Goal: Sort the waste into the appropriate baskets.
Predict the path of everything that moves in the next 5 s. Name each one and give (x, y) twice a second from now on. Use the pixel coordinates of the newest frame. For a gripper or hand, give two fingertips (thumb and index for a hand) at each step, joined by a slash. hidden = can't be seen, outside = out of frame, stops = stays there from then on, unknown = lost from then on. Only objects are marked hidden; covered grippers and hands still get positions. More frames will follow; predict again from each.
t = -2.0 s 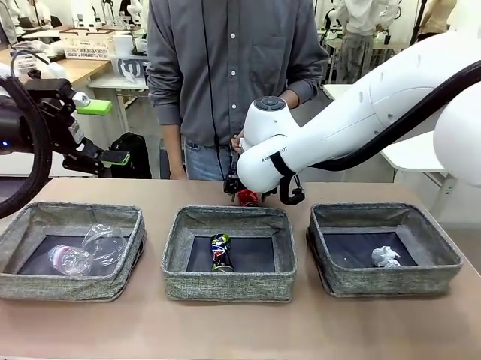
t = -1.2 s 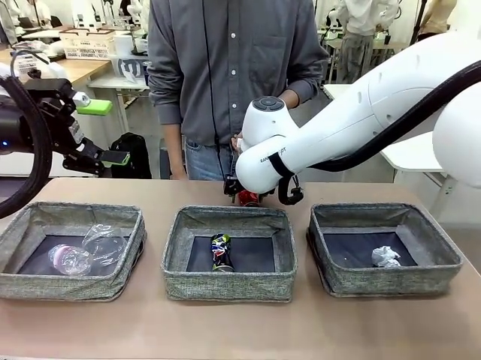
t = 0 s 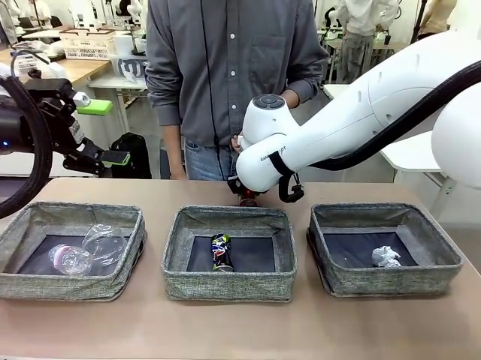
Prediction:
crushed red soda can: (248, 196) (272, 189) (294, 183) (276, 220) (268, 213) (226, 147) (246, 95) (254, 81) (261, 67) stops
hand on the left: (187, 193)/(182, 205) (186, 194)/(181, 206) (181, 192)/(176, 204) (172, 193)/(166, 205) (170, 194)/(165, 206) (177, 193)/(172, 205) (190, 193)/(184, 205) stops
hand on the right: (232, 141)/(238, 152) (240, 151)/(243, 160) (252, 175)/(255, 180) (264, 191)/(268, 202) (262, 191)/(266, 202) (266, 193)/(270, 205) (274, 194)/(278, 206) (274, 194)/(279, 206) (275, 195)/(279, 207) (275, 195)/(279, 206) (266, 178)/(270, 186)
robot's right gripper: (253, 198)/(243, 197) (265, 188)/(254, 188) (296, 182)/(284, 181) (280, 220)/(265, 219) (275, 214)/(259, 212) (233, 152)/(210, 151) (260, 94)/(236, 96) (275, 70)/(248, 71) stops

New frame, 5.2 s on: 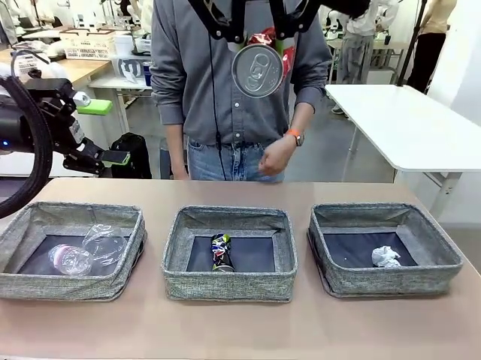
crushed red soda can: (262, 64) (262, 64) (262, 64) (255, 98) (244, 197) (241, 235) (246, 242) (253, 254) (257, 254) stops
hand on the left: (190, 193)/(185, 205) (191, 193)/(186, 205) (192, 193)/(186, 205) (192, 193)/(186, 205) (192, 192)/(186, 204) (191, 192)/(186, 204) (191, 193)/(186, 205) (191, 193)/(185, 205) (190, 193)/(185, 205) (184, 193)/(179, 205) (177, 194)/(172, 206)
hand on the right: (260, 166)/(264, 173) (237, 167)/(249, 193) (238, 169)/(250, 195) (238, 168)/(249, 194) (238, 168)/(249, 192) outside outside outside outside outside outside
robot's right gripper: (275, 68)/(248, 69) (275, 68)/(248, 69) (275, 68)/(248, 69) (273, 82)/(247, 83) (250, 203)/(234, 204) (245, 237)/(230, 238) (256, 229)/(222, 232) (261, 223)/(226, 226) (263, 221)/(221, 223) (294, 200)/(252, 173) (347, 195)/(331, 142)

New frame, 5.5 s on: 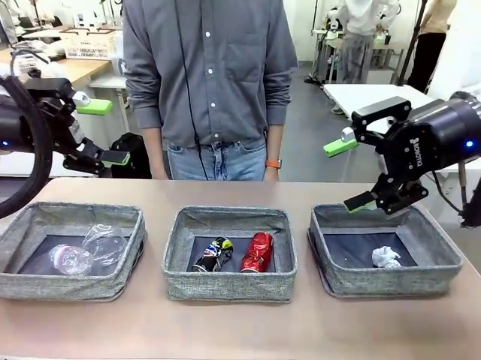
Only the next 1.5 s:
hand on the left: (170, 194)/(165, 206) (177, 195)/(172, 207) (188, 194)/(183, 206) (189, 194)/(184, 206)
hand on the right: (263, 195)/(268, 207) (267, 196)/(271, 209) (275, 198)/(280, 210) (276, 199)/(280, 211)

